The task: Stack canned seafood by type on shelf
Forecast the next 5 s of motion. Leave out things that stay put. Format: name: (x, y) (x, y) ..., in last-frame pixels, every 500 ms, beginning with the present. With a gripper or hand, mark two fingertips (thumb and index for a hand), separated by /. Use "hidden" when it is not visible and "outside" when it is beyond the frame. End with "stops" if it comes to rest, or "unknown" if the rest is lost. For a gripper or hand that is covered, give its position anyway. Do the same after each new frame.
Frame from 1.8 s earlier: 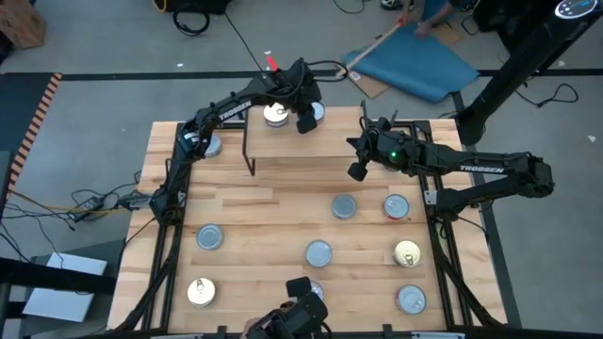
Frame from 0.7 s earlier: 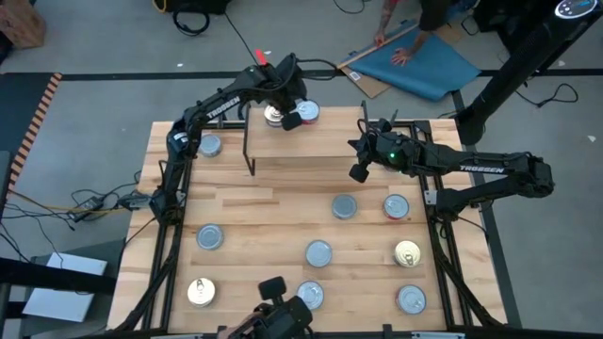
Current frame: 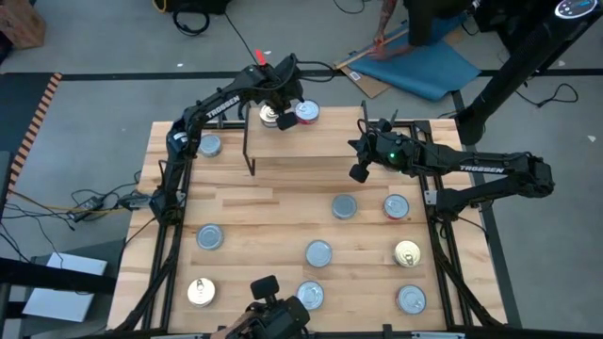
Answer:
hand on the left: (381, 43)/(375, 45) (389, 31)/(383, 29) outside outside outside outside outside outside outside outside outside
hand on the right: (377, 49)/(367, 55) (367, 56)/(358, 61) (367, 57)/(357, 63) (366, 58)/(357, 63) (366, 56)/(357, 61) stops
robot's left gripper: (284, 105)/(284, 105) (281, 97)/(281, 97) (287, 110)/(287, 110) (285, 111)/(285, 111) (305, 114)/(305, 114) (302, 116)/(302, 116) (301, 116)/(301, 116) (296, 110)/(296, 110) (310, 140)/(310, 140) (306, 184)/(306, 184) (297, 202)/(297, 202)
robot's right gripper: (348, 144)/(349, 143) (349, 144)/(349, 144) (347, 147)/(348, 147) (347, 148)/(347, 148) (347, 148)/(347, 148) (347, 148)/(347, 148) (347, 148)/(347, 148) (347, 148)/(347, 148) (344, 167)/(344, 167) (340, 201)/(340, 200) (335, 207)/(336, 205)

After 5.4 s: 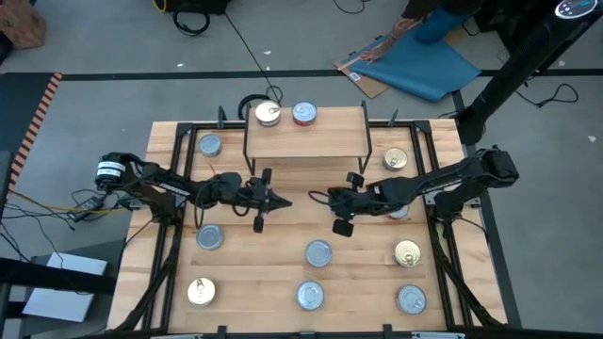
teal-labelled can: hidden hidden hidden (344, 206) (344, 207) (340, 206) (335, 211) (329, 216) (324, 221) stops
robot's right gripper: (331, 207)/(333, 201) (344, 208)/(347, 196) (342, 223)/(345, 205) (343, 223)/(343, 216) (344, 220)/(344, 214) (341, 218)/(341, 217) (325, 220)/(325, 219) (323, 224)/(323, 224) (324, 216)/(325, 214) (324, 213)/(329, 205) (327, 224)/(336, 212)

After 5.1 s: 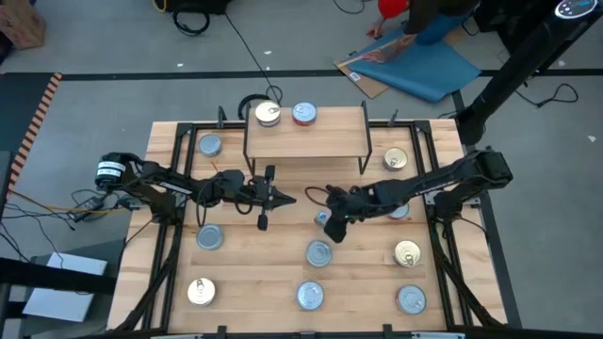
teal-labelled can: (326, 220) (326, 220) (325, 210) (324, 163) (331, 129) (337, 118) stops
robot's right gripper: (327, 224)/(335, 211) (325, 225)/(331, 213) (326, 224)/(329, 217) (323, 176)/(325, 167) (330, 133)/(332, 124) (337, 128)/(338, 119) (337, 124)/(339, 114) (337, 126)/(340, 112) (334, 126)/(337, 112) (323, 152)/(323, 149) (316, 189)/(316, 189)

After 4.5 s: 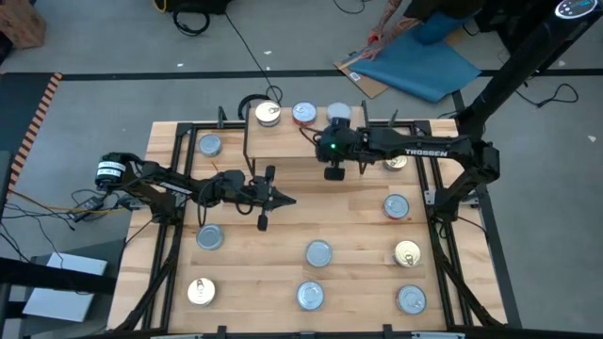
red-labelled can: (396, 207) (396, 207) hidden (396, 207) hidden hidden hidden (327, 222) (329, 224) (331, 219) (332, 208)
robot's left gripper: (296, 202)/(296, 202) (295, 203)/(295, 203) (293, 215)/(293, 215) (290, 223)/(290, 223) (290, 222)/(289, 223) (289, 223)/(289, 223) (291, 219)/(291, 219) stops
robot's right gripper: (323, 152)/(323, 149) (316, 189)/(316, 189) (323, 226)/(323, 225) (350, 237)/(350, 236) (383, 215)/(387, 210) (384, 214)/(389, 209) (369, 212)/(369, 212) (332, 222)/(332, 222) (333, 229)/(334, 229) (334, 226)/(335, 224) (339, 216)/(347, 208)

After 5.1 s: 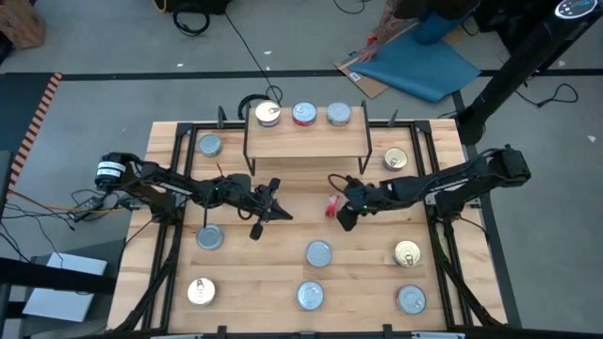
red-labelled can: (333, 206) (332, 207) (331, 207) (331, 204) (331, 200) (333, 202) (335, 198) stops
hand on the left: (375, 40)/(367, 43) (375, 40)/(367, 42) (375, 39)/(367, 42) outside outside outside outside (354, 54)/(346, 57) stops
hand on the right: (363, 54)/(354, 58) (363, 54)/(354, 58) (363, 54)/(354, 58) (362, 54)/(353, 58) (360, 54)/(351, 58) (355, 57)/(347, 62) (352, 59)/(344, 64) stops
robot's right gripper: (337, 215)/(346, 205) (333, 203)/(346, 195) (339, 209)/(350, 202) (337, 203)/(337, 202) (342, 188)/(346, 184) (329, 206)/(342, 197) (331, 205)/(344, 195) (331, 198)/(346, 190) (328, 197)/(342, 190) (339, 196)/(350, 189) (332, 200)/(346, 192)

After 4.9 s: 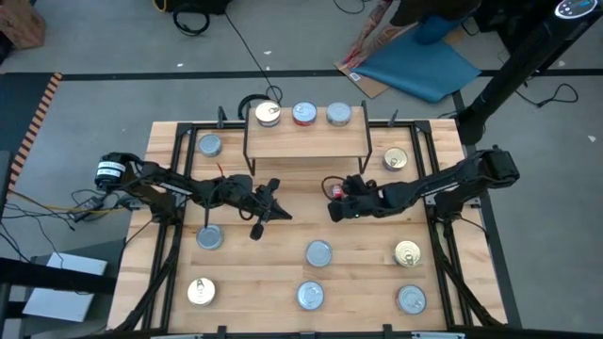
red-labelled can: (338, 195) (336, 196) (323, 170) (308, 134) (306, 125) (304, 116) (304, 111) stops
hand on the left: (352, 57)/(344, 61) (360, 49)/(353, 52) outside outside outside outside outside outside outside outside (357, 51)/(350, 55)
robot's right gripper: (332, 200)/(345, 192) (335, 199)/(342, 194) (319, 188)/(323, 180) (310, 135)/(311, 126) (306, 118)/(305, 110) (306, 116)/(306, 108) (307, 119)/(306, 105) (305, 120)/(305, 104) (306, 119)/(308, 104) (306, 122)/(309, 107) (303, 123)/(307, 109)

